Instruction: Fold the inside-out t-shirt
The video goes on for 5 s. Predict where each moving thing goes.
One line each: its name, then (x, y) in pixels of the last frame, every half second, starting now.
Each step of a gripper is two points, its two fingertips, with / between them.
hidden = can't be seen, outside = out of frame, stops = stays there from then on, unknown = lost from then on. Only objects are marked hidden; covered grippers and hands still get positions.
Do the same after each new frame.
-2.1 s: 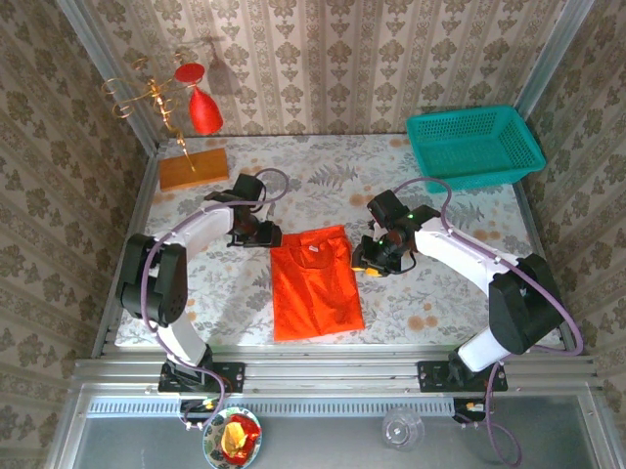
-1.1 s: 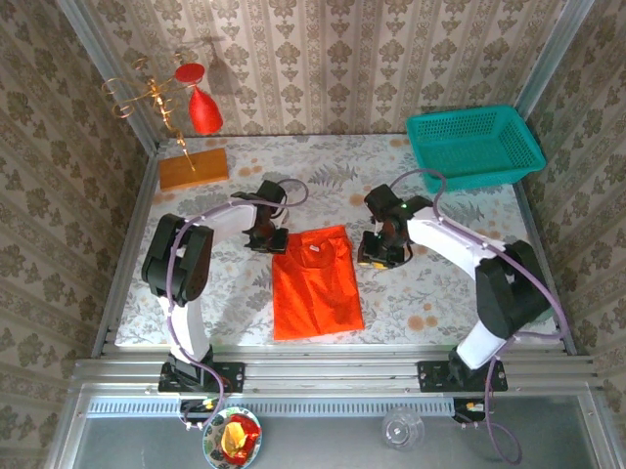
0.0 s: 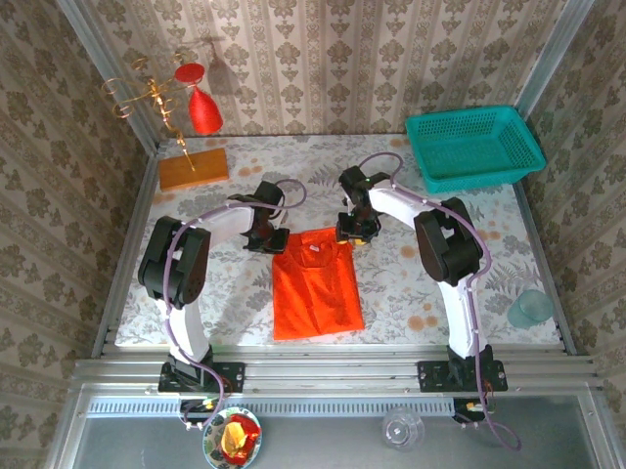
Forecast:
orange t-shirt: (315, 284) (315, 285) (313, 286) (308, 242) (310, 184) (311, 200) (312, 236) (312, 251) stops
robot's left gripper: (278, 252)/(279, 252) (278, 252)/(279, 252) (278, 252)/(279, 252) (268, 208)/(269, 208) (264, 150)/(265, 150) (272, 248)/(273, 248) (275, 229)/(276, 229) (270, 241)/(277, 240) (278, 235)/(285, 235) (281, 245)/(287, 245) (261, 226)/(273, 225)
robot's right gripper: (342, 243)/(354, 244) (341, 245)/(352, 245) (338, 249)/(339, 249) (348, 206)/(349, 206) (354, 140)/(354, 140) (354, 254)/(355, 254) (352, 241)/(353, 241) (351, 247)/(355, 248) (336, 239)/(348, 242) (328, 243)/(339, 247) (332, 233)/(344, 237)

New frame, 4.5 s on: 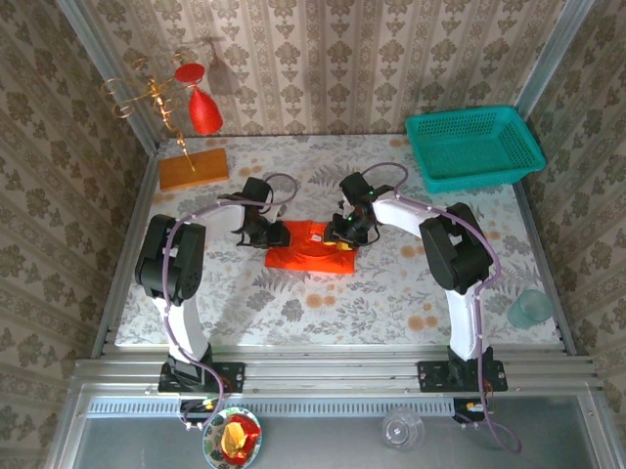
orange t-shirt: (311, 247) (311, 247) (311, 247) (311, 247) (305, 244) (273, 232) (226, 218) (200, 211) (193, 209) stops
robot's left gripper: (281, 245)/(287, 245) (261, 227)/(273, 225) (266, 247)/(281, 243) (275, 249)/(287, 246) (282, 249)/(283, 249) (238, 230)/(240, 230) (188, 220)/(189, 220) (167, 210)/(169, 210) (159, 207)/(165, 209) (139, 198)/(157, 201) (147, 195)/(184, 193)
robot's right gripper: (328, 243)/(339, 247) (332, 233)/(344, 237) (343, 249)/(353, 252) (344, 252)/(353, 255) (343, 252)/(353, 256) (351, 239)/(365, 244) (364, 236)/(378, 242) (368, 237)/(383, 243) (373, 245)/(388, 251) (386, 232)/(403, 237) (409, 226)/(443, 235)

